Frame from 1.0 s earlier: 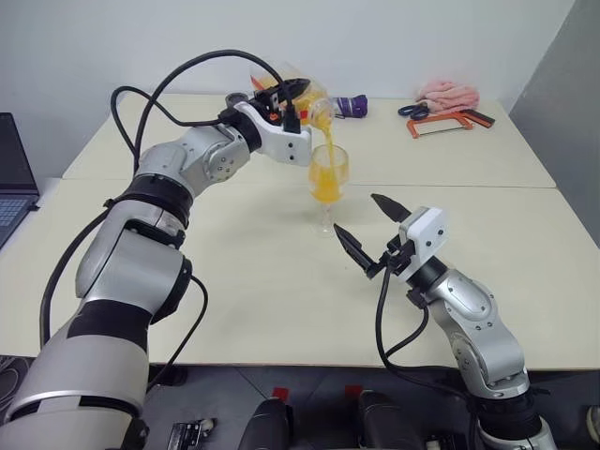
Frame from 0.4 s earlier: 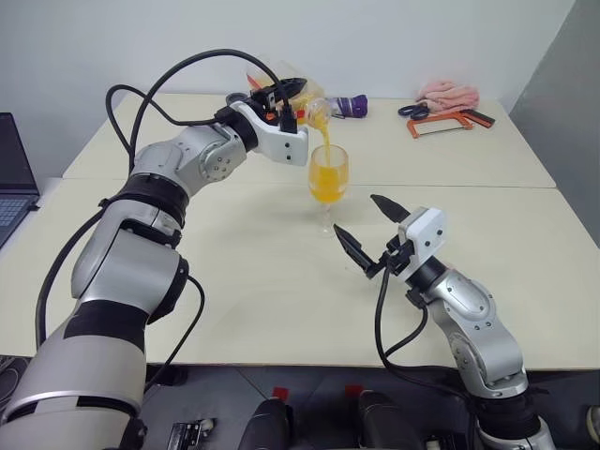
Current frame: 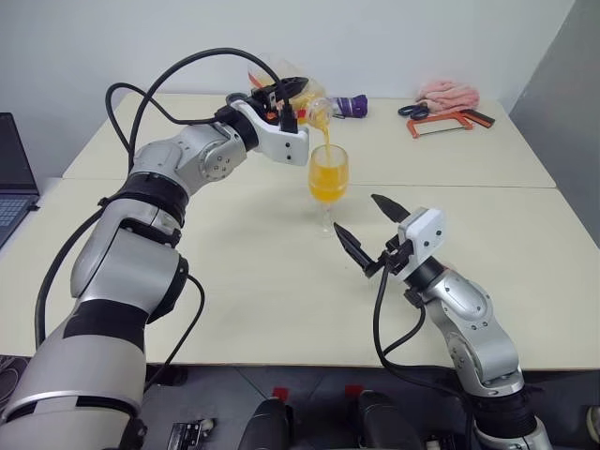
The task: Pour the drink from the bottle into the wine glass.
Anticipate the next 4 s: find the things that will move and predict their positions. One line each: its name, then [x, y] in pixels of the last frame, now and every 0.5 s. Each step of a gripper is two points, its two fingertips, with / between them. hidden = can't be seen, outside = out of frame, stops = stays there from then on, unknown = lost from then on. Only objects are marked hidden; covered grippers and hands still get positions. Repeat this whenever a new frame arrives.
clear plastic juice bottle: [287, 89] [288, 88] [290, 84] [290, 83] [289, 88] [260, 112] [229, 141] [199, 169] [180, 187]
left gripper: [308, 79]/[297, 112] [309, 79]/[298, 112] [311, 76]/[300, 109] [312, 75]/[300, 109] [310, 71]/[303, 106] [246, 96]/[283, 116] [214, 132]/[252, 147] [181, 168]/[222, 177] [162, 193]/[203, 198]
right gripper: [334, 223]/[371, 194] [331, 223]/[368, 194] [330, 224]/[367, 195] [327, 226]/[364, 197] [326, 226]/[364, 197] [316, 229]/[349, 193] [302, 236]/[331, 199] [288, 242]/[313, 205] [287, 258]/[310, 220]

